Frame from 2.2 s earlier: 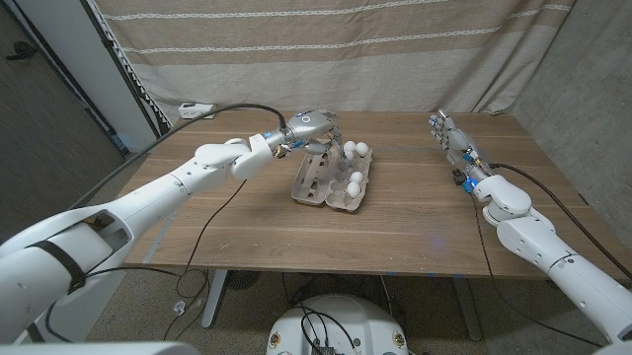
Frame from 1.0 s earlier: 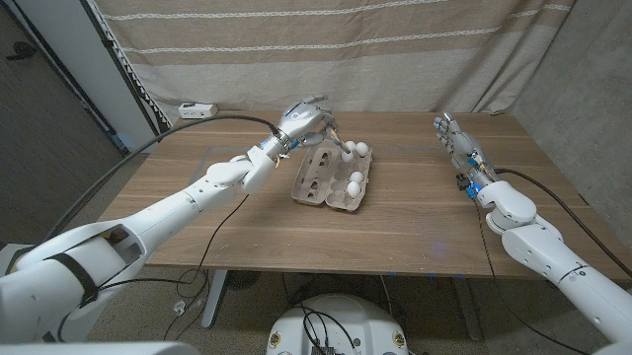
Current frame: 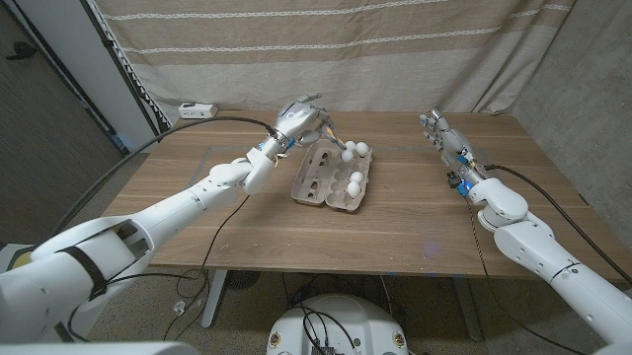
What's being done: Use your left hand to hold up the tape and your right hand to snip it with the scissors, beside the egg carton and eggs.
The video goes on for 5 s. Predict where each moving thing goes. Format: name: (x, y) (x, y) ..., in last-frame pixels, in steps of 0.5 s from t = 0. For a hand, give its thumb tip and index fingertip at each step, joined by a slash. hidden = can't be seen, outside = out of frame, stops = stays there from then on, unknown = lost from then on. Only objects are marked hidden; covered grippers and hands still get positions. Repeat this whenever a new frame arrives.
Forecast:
right robot hand: (433, 110)/(422, 118) (427, 110)/(416, 119) (421, 110)/(410, 121) (415, 110)/(403, 122) (409, 109)/(397, 122) (403, 111)/(392, 124) (396, 115)/(386, 127) (393, 118)/(383, 128) (389, 120)/(380, 130) (385, 122)/(376, 132) (380, 124)/(372, 134)

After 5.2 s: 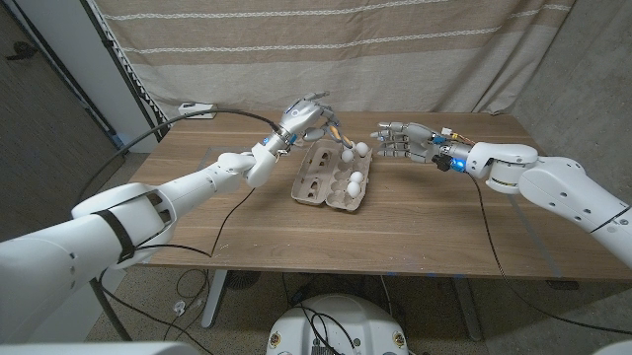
right robot hand: (378, 124)/(370, 135) (372, 124)/(363, 136) (366, 124)/(357, 136) (362, 123)/(353, 136) (360, 122)/(351, 136) (358, 121)/(350, 135) (358, 122)/(350, 137) (356, 123)/(349, 139) (354, 123)/(347, 140) (351, 124)/(344, 140) (348, 125)/(342, 140)

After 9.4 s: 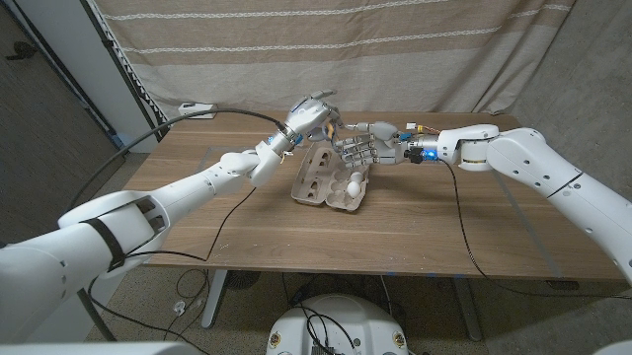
right robot hand: (343, 127)/(334, 143) (343, 127)/(337, 144) (343, 126)/(337, 144) (341, 126)/(336, 145) (339, 127)/(334, 147) (337, 128)/(331, 150) (334, 130)/(327, 154) (331, 133)/(325, 156) (329, 134)/(324, 158) (334, 138)/(326, 160) (335, 140)/(327, 160)

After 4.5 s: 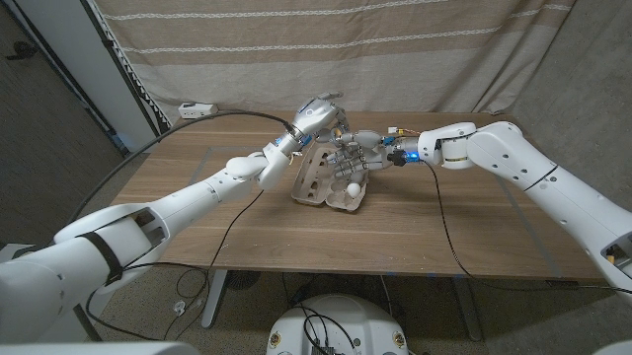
left robot hand: (340, 127)/(346, 126) (340, 128)/(346, 127) (340, 128)/(346, 127) (341, 128)/(347, 127) (340, 128)/(347, 127) (340, 128)/(347, 127) (340, 127)/(347, 126) (338, 133)/(351, 120) (338, 135)/(353, 111) (340, 123)/(350, 102) (343, 108)/(346, 94)
right robot hand: (334, 138)/(326, 160) (335, 140)/(327, 160) (337, 142)/(329, 161) (339, 144)/(330, 162) (339, 144)/(330, 161) (339, 145)/(331, 161) (340, 145)/(332, 161) (341, 145)/(331, 162) (339, 144)/(328, 161) (343, 145)/(333, 162) (348, 146)/(340, 163)

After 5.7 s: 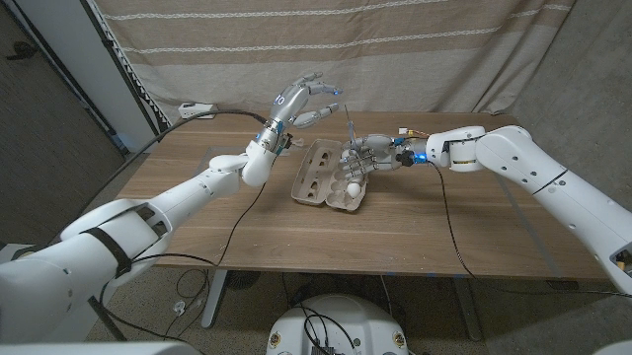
scissors with gray and orange handles: (352, 132) (353, 130) (354, 129) (355, 128) (356, 126) (357, 125) (359, 122) (360, 121) stops
left robot hand: (338, 106)/(341, 93) (332, 102)/(334, 90) (327, 102)/(330, 91) (321, 102)/(323, 90) (312, 98)/(315, 87) (303, 95)/(306, 84) (294, 95)/(296, 83) (287, 95)/(287, 84) (284, 96)/(284, 86) stops
right robot hand: (349, 143)/(340, 160) (350, 141)/(341, 158) (351, 139)/(342, 157) (352, 138)/(342, 156) (351, 138)/(342, 155) (350, 136)/(343, 154) (351, 135)/(344, 152) (351, 134)/(346, 152) (351, 132)/(347, 151) (350, 131)/(349, 148) (349, 129)/(352, 146)

